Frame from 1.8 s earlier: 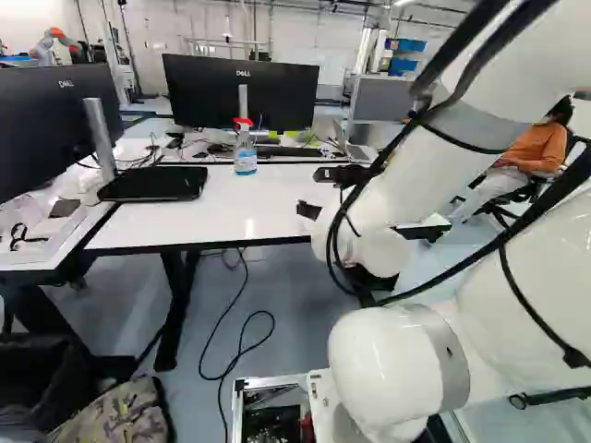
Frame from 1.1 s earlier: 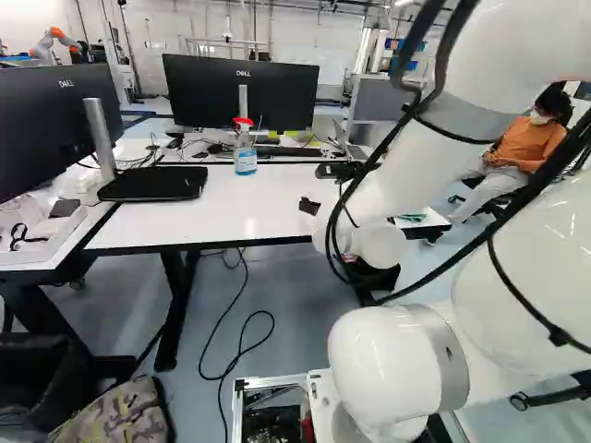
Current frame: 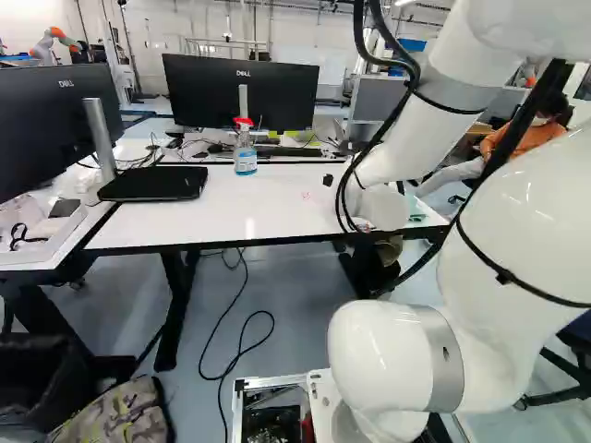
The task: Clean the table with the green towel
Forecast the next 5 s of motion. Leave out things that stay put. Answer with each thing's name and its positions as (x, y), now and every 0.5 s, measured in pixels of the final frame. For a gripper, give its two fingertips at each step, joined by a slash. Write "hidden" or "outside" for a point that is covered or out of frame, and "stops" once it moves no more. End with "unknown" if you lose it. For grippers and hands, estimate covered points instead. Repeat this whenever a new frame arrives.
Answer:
green towel: (399, 205) (399, 205) (399, 205) (399, 205) (399, 205) (399, 205) (400, 204) (401, 203) (401, 200) (397, 192) (393, 182)
robot's right gripper: (330, 178)/(368, 181) (341, 177)/(378, 182) (351, 180)/(388, 186) (361, 184)/(397, 190) (371, 188)/(406, 196) (379, 193)/(414, 202) (381, 194)/(416, 202) (392, 197)/(402, 200) (396, 197)/(400, 198) (396, 186)/(400, 187) (387, 173)/(391, 174)

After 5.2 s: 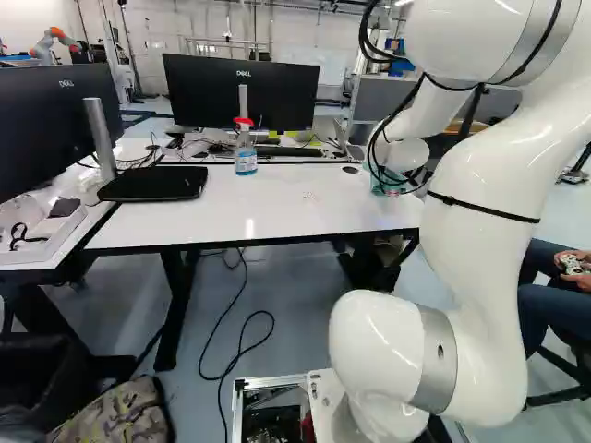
green towel: (388, 178) (381, 169) (374, 160) (365, 156) (356, 155) (346, 156) (335, 157) (326, 158) (322, 163) (319, 168) (319, 170)
robot's right gripper: (383, 168)/(387, 169) (377, 162)/(381, 162) (373, 152)/(377, 152) (366, 145)/(370, 145) (355, 145)/(359, 145) (344, 147)/(348, 148) (333, 150)/(336, 151) (322, 151)/(325, 151) (320, 156)/(323, 156) (317, 161)/(320, 161) (316, 165)/(320, 165)

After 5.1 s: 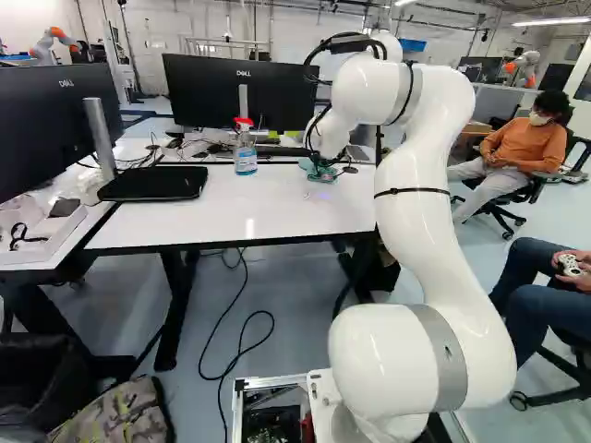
green towel: (319, 170) (319, 171) (319, 171) (316, 170) (311, 169) (303, 170) (294, 172) (290, 174) (291, 179) (299, 180) (307, 181)
robot's right gripper: (316, 165)/(320, 165) (316, 169)/(319, 170) (316, 171)/(319, 172) (315, 171)/(319, 171) (307, 168)/(311, 168) (297, 167)/(300, 168) (289, 169)/(292, 169) (285, 173)/(288, 173) (287, 178)/(290, 178) (297, 180)/(300, 180) (308, 179)/(312, 180)

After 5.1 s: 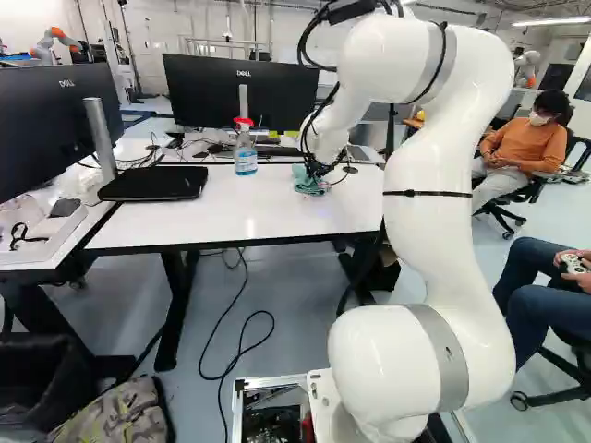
green towel: (309, 181) (313, 177) (315, 172) (307, 171) (297, 171) (287, 172) (281, 176) (282, 181) (290, 183) (301, 181) (305, 180)
robot's right gripper: (310, 179)/(314, 179) (317, 175)/(320, 176) (314, 171)/(317, 171) (305, 169)/(308, 170) (294, 169)/(298, 169) (284, 169)/(288, 170) (279, 173)/(283, 173) (280, 178)/(283, 178) (290, 180)/(294, 180) (301, 179)/(305, 179) (307, 176)/(311, 176)

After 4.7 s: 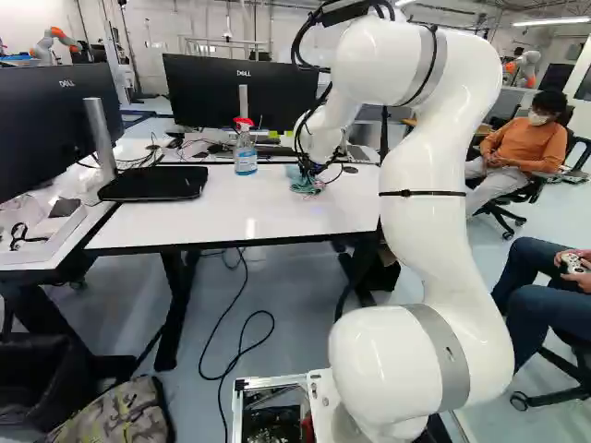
green towel: (304, 180) (306, 179) (308, 179) (308, 185) (305, 189) (305, 189) (306, 180) (309, 170) stops
robot's right gripper: (304, 178)/(308, 178) (307, 176)/(311, 176) (308, 172)/(312, 172) (305, 177)/(309, 177) (301, 182)/(305, 182) (300, 182)/(305, 182) (302, 171)/(306, 172) (308, 161)/(312, 161) (306, 159)/(310, 159) (306, 162)/(309, 162) (305, 169)/(308, 169)

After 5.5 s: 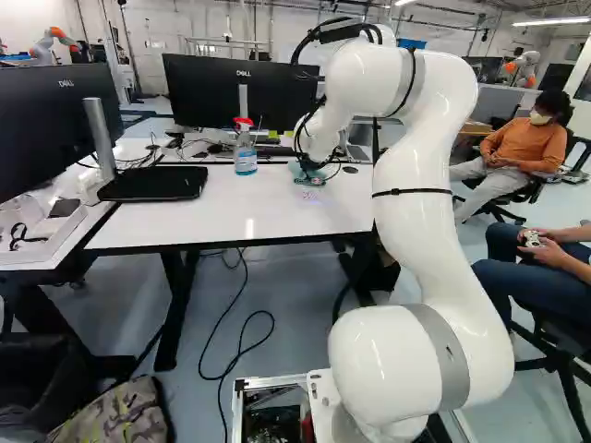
green towel: (307, 173) (308, 173) (308, 174) (304, 173) (298, 173) (291, 173) (294, 175) (298, 178) (300, 176) (295, 174) (290, 174)
robot's right gripper: (305, 171)/(308, 171) (305, 173)/(308, 173) (305, 173)/(308, 173) (304, 173)/(308, 174) (297, 171)/(300, 171) (287, 171)/(290, 172) (288, 175)/(291, 175) (298, 177)/(302, 177) (302, 174)/(305, 174) (293, 171)/(297, 172) (285, 173)/(288, 174)

